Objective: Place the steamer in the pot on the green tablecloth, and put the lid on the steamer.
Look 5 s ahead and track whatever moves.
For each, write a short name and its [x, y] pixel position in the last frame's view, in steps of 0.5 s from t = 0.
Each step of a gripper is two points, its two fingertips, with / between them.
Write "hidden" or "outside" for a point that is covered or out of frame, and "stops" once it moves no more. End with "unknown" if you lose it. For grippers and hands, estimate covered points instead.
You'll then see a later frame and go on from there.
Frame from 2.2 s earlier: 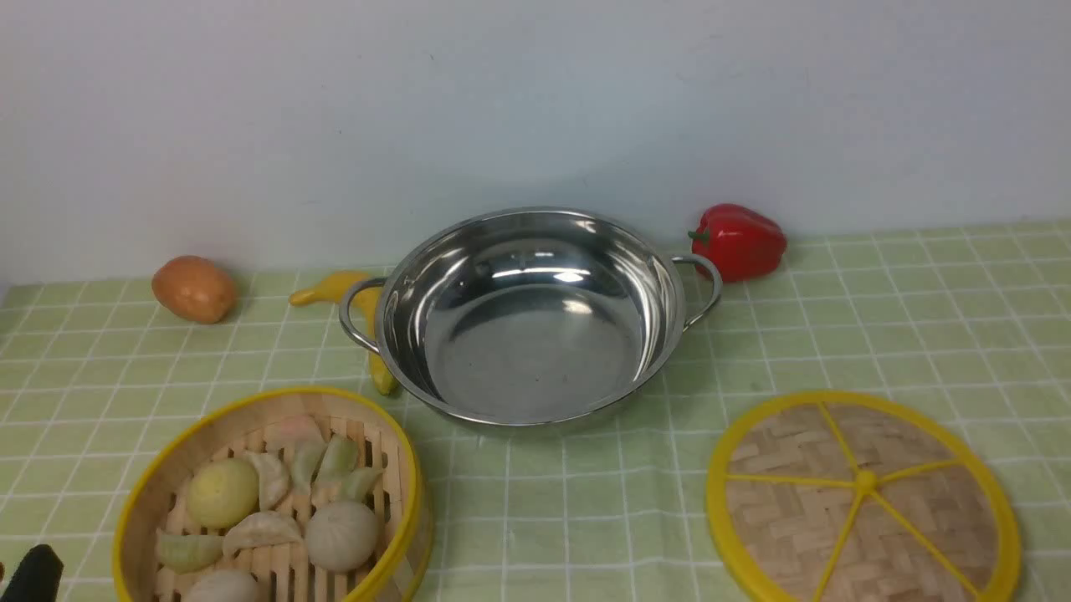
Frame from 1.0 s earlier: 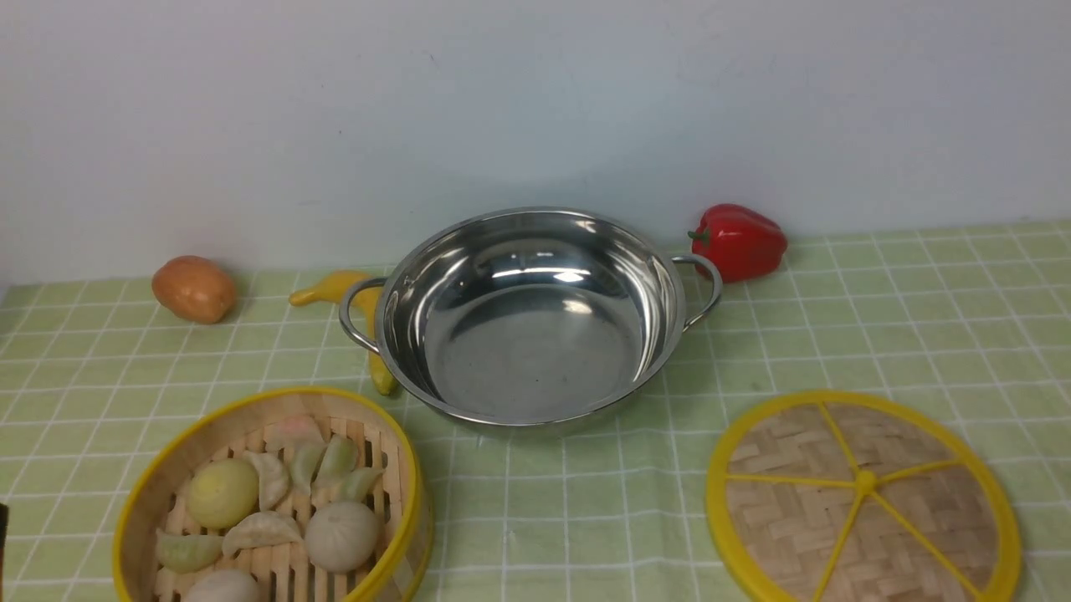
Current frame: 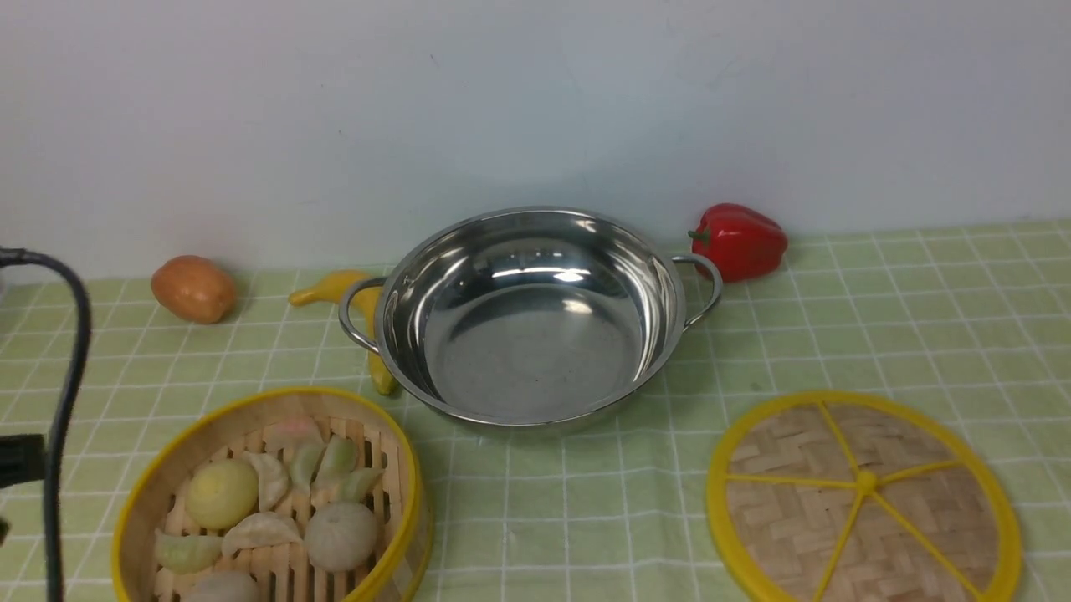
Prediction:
bamboo steamer with dumplings: [273, 512] [273, 512] [273, 512] [271, 508] [210, 501] [253, 336] [443, 270] [508, 277] [518, 299] [524, 313] [524, 313]
robot's left gripper: outside [67, 526]/[112, 519] [83, 530]/[125, 522] [125, 537]/[143, 534] [88, 538]/[96, 536] [59, 362]/[69, 360] [331, 228]/[339, 227] [410, 275]/[416, 275] [416, 286]/[424, 286] [401, 227]/[445, 228] [416, 10]/outside
robot's right gripper: outside outside [1069, 457]/outside [1060, 456]/outside [1058, 480]/outside [1059, 489]/outside [1059, 490]/outside [1059, 490]/outside [1058, 490]/outside [1059, 495]/outside [1041, 498]/outside

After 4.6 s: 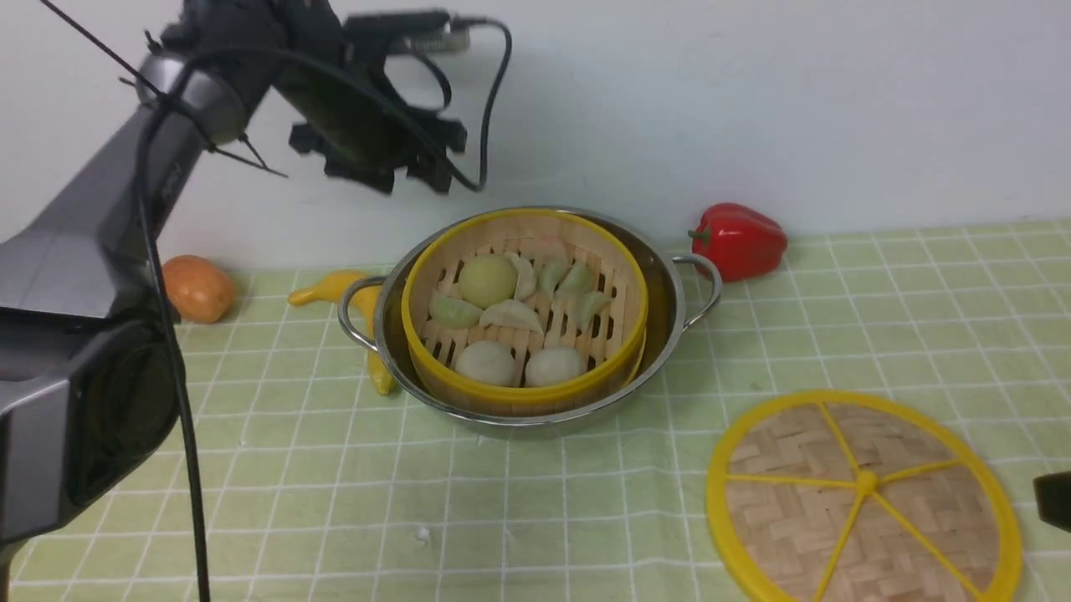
woven lid with yellow rim: [864, 507] [864, 507] [864, 507] [864, 507] [864, 507] [864, 507] [864, 507] [885, 464] [740, 323] [601, 259] [546, 274]
robot's left gripper: [397, 183]/[448, 184] outside outside [206, 149]/[206, 149] [188, 475]/[188, 475] [199, 492]/[200, 493] [221, 531]/[222, 532] [221, 531]/[223, 533] stops
robot's right gripper: [1059, 495]/outside [1039, 501]/outside [952, 476]/[985, 473] [866, 454]/[898, 448] [886, 487]/[920, 477] [860, 483]/[891, 472] [848, 486]/[878, 475] [898, 503]/[917, 495] [781, 210]/[802, 206] [566, 234]/[583, 229] [542, 241]/[558, 235]

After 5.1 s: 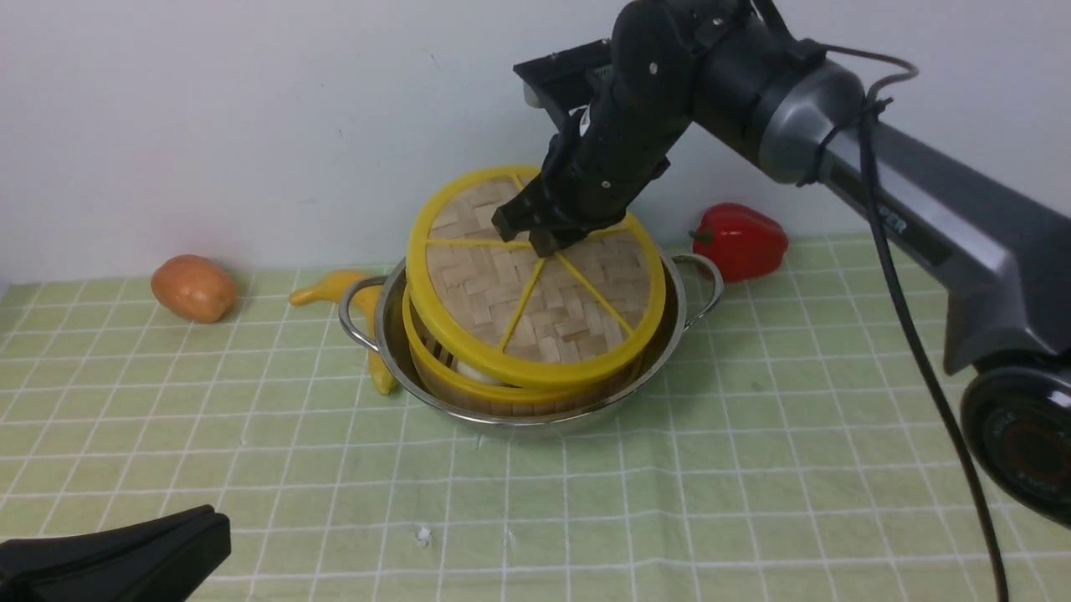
woven lid with yellow rim: [535, 278] [527, 279] [529, 296] stops
robot's left gripper: [213, 533]/[215, 535] [213, 533]/[215, 535] [212, 533]/[216, 536] [212, 533]/[216, 536] [212, 533]/[216, 537] [121, 403]/[130, 407] [71, 356]/[87, 362] [68, 355]/[89, 363] [65, 354]/[92, 364] stops
robot's right gripper: [539, 244]/[555, 238] [527, 247]/[542, 241] [520, 263]/[534, 256] [511, 264]/[526, 257] [502, 267]/[533, 253] outside outside [1018, 399]/[1018, 399] [1069, 389]/outside outside outside

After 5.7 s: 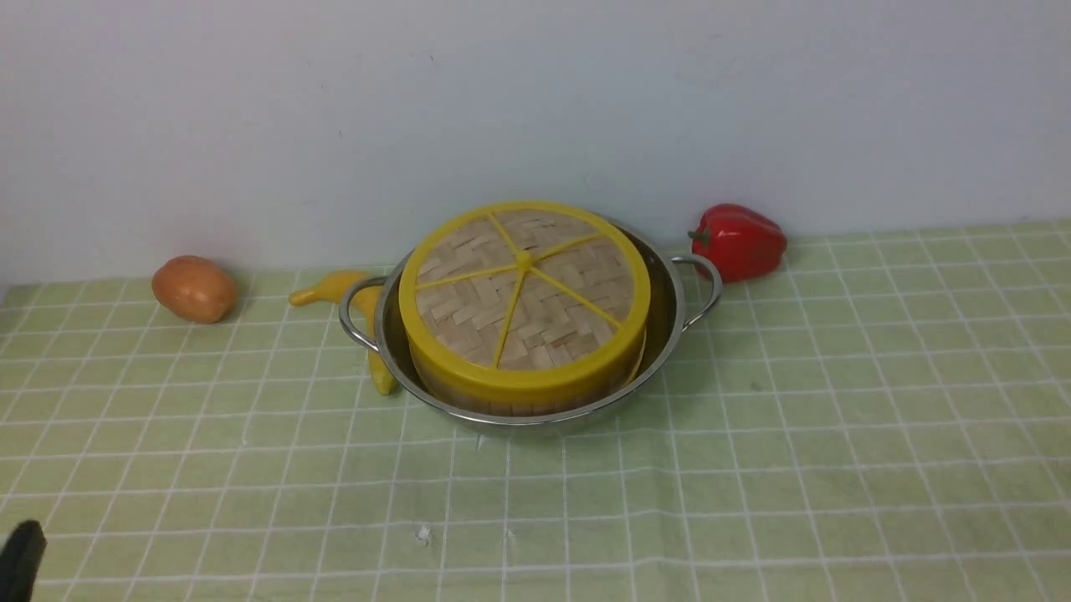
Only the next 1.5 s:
robot's left gripper: outside/[22, 531] [17, 574]/[67, 578] [6, 590]/[60, 590] outside/[66, 597]

